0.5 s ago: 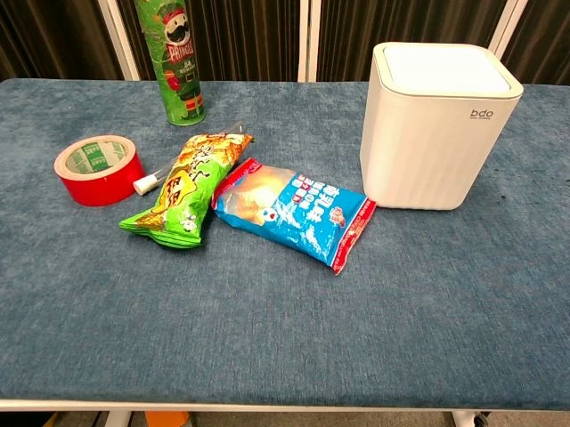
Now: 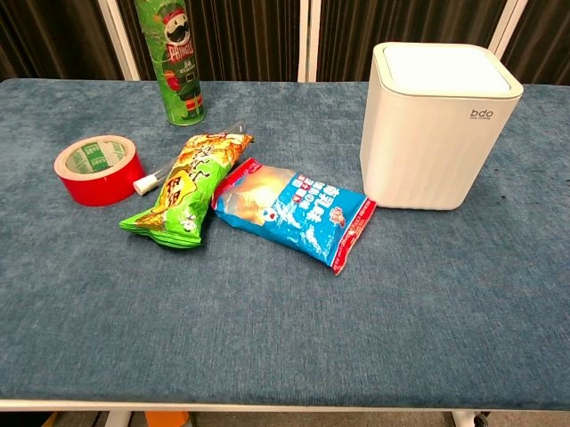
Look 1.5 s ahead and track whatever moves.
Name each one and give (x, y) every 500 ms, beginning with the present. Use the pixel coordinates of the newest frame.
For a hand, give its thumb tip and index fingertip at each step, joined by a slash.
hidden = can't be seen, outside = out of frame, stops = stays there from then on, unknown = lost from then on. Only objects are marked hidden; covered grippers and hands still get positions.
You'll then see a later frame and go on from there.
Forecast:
white trash bin with hinged lid: (433, 125) (433, 125) (428, 125) (435, 112)
right robot hand: outside (565, 128)/(506, 50) (488, 138)/(434, 77) outside

